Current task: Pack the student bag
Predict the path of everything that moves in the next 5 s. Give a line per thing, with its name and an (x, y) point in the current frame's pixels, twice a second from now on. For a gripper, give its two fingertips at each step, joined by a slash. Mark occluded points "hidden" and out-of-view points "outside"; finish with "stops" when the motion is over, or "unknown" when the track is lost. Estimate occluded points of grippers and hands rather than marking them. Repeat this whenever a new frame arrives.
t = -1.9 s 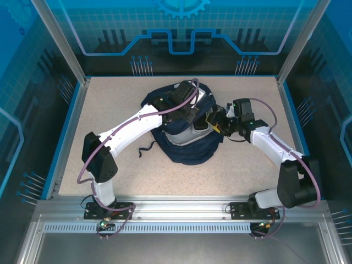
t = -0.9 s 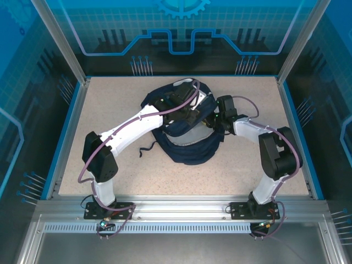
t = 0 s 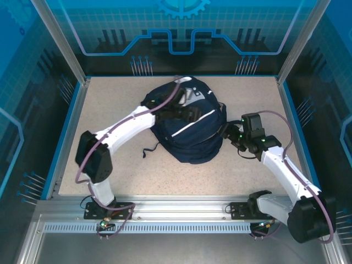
navy blue backpack: (186, 119) (186, 119) (186, 119) (187, 119) (189, 119) (192, 119) (194, 118) (197, 118) stops
robot's left gripper: (183, 112)/(197, 115) (154, 129)/(162, 123) (160, 126)/(164, 121) (163, 122)/(164, 122) (169, 120)/(170, 120) (176, 122)/(176, 122) (183, 123)/(183, 123) (184, 124)/(184, 123) (178, 122)/(178, 122) (183, 122)/(183, 122) (184, 123)/(184, 123)
robot's right gripper: (221, 131)/(233, 140) (198, 134)/(214, 139) (193, 135)/(209, 139) (180, 141)/(196, 141) (167, 144)/(176, 144) (179, 140)/(188, 140) (191, 136)/(198, 137) (199, 137)/(200, 138) (220, 144)/(223, 144) (188, 143)/(196, 142) (195, 142)/(200, 142)

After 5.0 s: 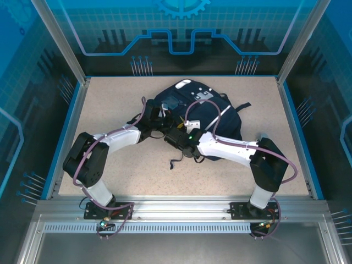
robot's left gripper: (184, 123)/(184, 123) (184, 123)/(184, 122) (184, 123)/(184, 122) (178, 122)/(178, 121) (182, 124)/(182, 123) (183, 123)/(184, 122) (183, 122)/(184, 122) (184, 121)/(184, 120) (185, 120)/(185, 120) (182, 121)/(183, 121) (176, 123)/(176, 123)
robot's right gripper: (195, 142)/(200, 142) (197, 141)/(200, 141) (198, 141)/(198, 141) (217, 148)/(217, 148) (190, 146)/(196, 145) (196, 144)/(200, 143) (196, 143)/(200, 142) (196, 137)/(199, 136) (200, 136)/(200, 136) (210, 144)/(210, 144) (222, 143)/(222, 143)

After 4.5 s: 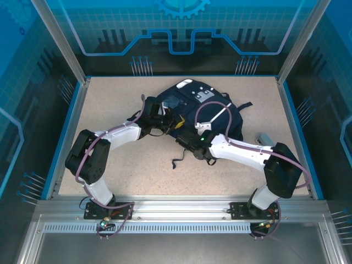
navy blue backpack: (200, 116) (195, 116) (190, 117) (186, 117) stops
robot's left gripper: (182, 121)/(183, 121) (175, 123)/(176, 123) (151, 118)/(156, 112) (163, 138)/(168, 133) (177, 141)/(181, 135) (177, 139)/(179, 135) (178, 136)/(178, 135) (177, 130)/(178, 130) (177, 130)/(177, 129) (176, 126)/(176, 126) (171, 133)/(175, 127)
robot's right gripper: (210, 144)/(210, 144) (222, 143)/(222, 143) (192, 141)/(192, 141) (193, 142)/(208, 141) (196, 140)/(212, 141) (196, 140)/(212, 142) (194, 143)/(207, 143) (189, 145)/(200, 144) (190, 143)/(196, 143) (198, 142)/(199, 141) (196, 141)/(196, 141)

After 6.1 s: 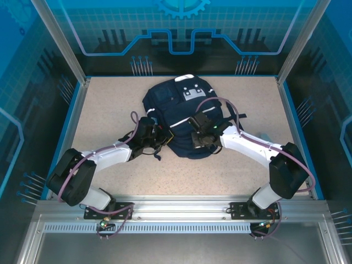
navy blue backpack: (184, 116) (179, 116) (174, 116) (171, 116) (170, 116) (170, 116) (170, 116) (171, 116) (170, 119) (168, 122) (168, 123)
robot's left gripper: (171, 136)/(171, 135) (157, 133)/(159, 131) (139, 143)/(145, 134) (145, 141)/(150, 132) (148, 134)/(148, 133) (148, 132)/(149, 132) (150, 132)/(151, 131) (151, 132)/(151, 132) (150, 135)/(150, 134) (147, 141)/(148, 141) (148, 142)/(148, 142)
robot's right gripper: (200, 140)/(200, 140) (200, 137)/(200, 137) (160, 141)/(160, 141) (159, 142)/(159, 142) (170, 144)/(170, 144) (174, 148)/(180, 145) (160, 145)/(167, 142) (167, 144)/(167, 143) (189, 141)/(189, 141) (197, 127)/(197, 127) (187, 132)/(195, 130)

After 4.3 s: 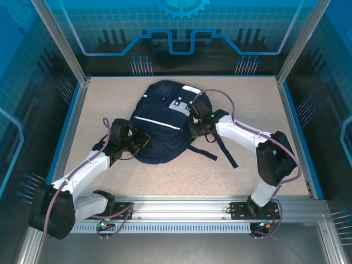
robot's left gripper: (148, 138)/(148, 138) (147, 142)/(148, 141) (148, 142)/(148, 142) (148, 142)/(148, 141) (148, 141)/(148, 140) (149, 140)/(149, 140) (149, 141)/(150, 140) (149, 141)/(150, 140) (149, 141)/(149, 140) (151, 141)/(152, 140) (159, 143)/(159, 142)
robot's right gripper: (196, 130)/(196, 130) (196, 127)/(204, 125) (180, 140)/(185, 139) (178, 139)/(182, 138) (177, 140)/(181, 140) (181, 137)/(181, 137) (191, 135)/(195, 134) (181, 135)/(186, 133) (182, 135)/(185, 134) (181, 140)/(181, 140) (175, 149)/(176, 148)

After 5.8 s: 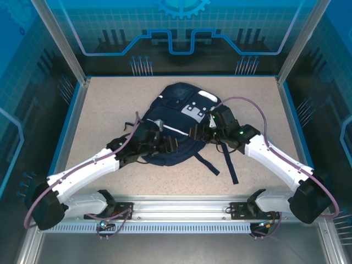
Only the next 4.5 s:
navy blue backpack: (179, 124) (179, 124) (179, 124) (178, 123) (178, 119) (175, 117) stops
robot's left gripper: (167, 146)/(175, 144) (173, 149)/(180, 149) (177, 149)/(177, 149) (165, 145)/(165, 145) (159, 138)/(160, 138) (163, 142)/(167, 142) (172, 143)/(179, 141) (175, 140)/(178, 139) (176, 140)/(176, 140) (154, 142)/(154, 142)
robot's right gripper: (192, 133)/(204, 135) (193, 132)/(204, 136) (187, 135)/(196, 140) (191, 134)/(191, 134) (198, 124)/(198, 124) (198, 116)/(208, 118) (193, 124)/(202, 128) (192, 123)/(200, 128) (193, 125)/(201, 129) (197, 128)/(205, 131)

